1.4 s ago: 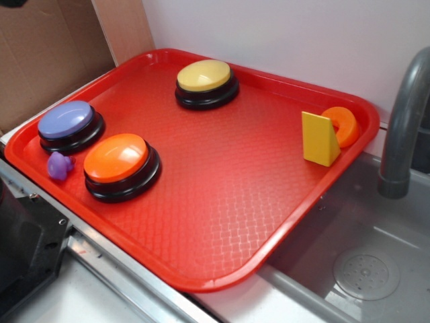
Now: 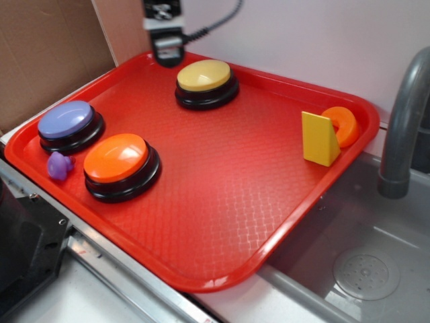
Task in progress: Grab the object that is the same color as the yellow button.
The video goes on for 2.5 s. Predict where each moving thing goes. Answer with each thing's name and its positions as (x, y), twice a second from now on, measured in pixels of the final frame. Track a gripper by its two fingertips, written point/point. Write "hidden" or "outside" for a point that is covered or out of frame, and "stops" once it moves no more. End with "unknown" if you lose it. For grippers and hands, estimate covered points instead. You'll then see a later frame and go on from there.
yellow wedge block: (320, 139) (320, 139) (320, 139) (304, 130) (277, 113) (255, 100)
robot's right gripper: (178, 23)/(182, 56) (276, 58)/(258, 95) (329, 107)/(299, 144) (341, 130)/(316, 161) (323, 130)/(310, 147) (248, 69)/(244, 83)

